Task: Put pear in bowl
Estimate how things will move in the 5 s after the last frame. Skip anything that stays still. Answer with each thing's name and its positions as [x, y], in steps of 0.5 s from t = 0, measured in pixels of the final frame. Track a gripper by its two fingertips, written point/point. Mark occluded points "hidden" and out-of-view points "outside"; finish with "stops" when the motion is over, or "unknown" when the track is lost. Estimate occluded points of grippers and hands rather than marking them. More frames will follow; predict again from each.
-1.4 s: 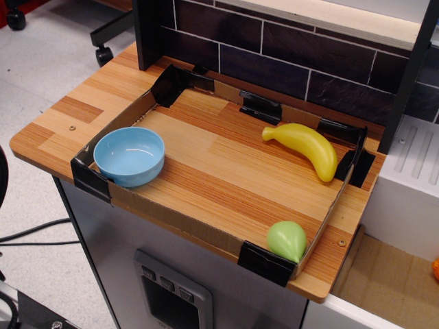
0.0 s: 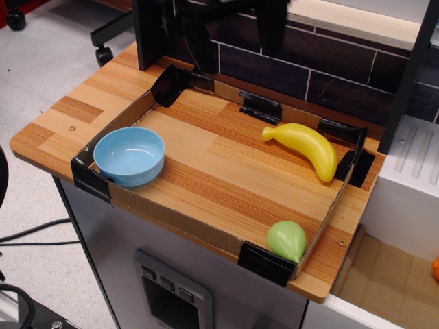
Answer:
green pear: [287, 241] [287, 241] [287, 241] [287, 241] [291, 239] [275, 237] [266, 199] [175, 87] [106, 70] [104, 105] [126, 138]
black robot gripper: [208, 73]/[271, 56] [225, 132]/[288, 124] [234, 181]/[296, 181] [232, 212]/[291, 223] [248, 219]/[305, 232] [245, 241]/[295, 257] [239, 213]/[288, 219] [149, 110]/[201, 107] [85, 94]/[130, 86] [86, 126]/[127, 119] [98, 140]/[147, 133]

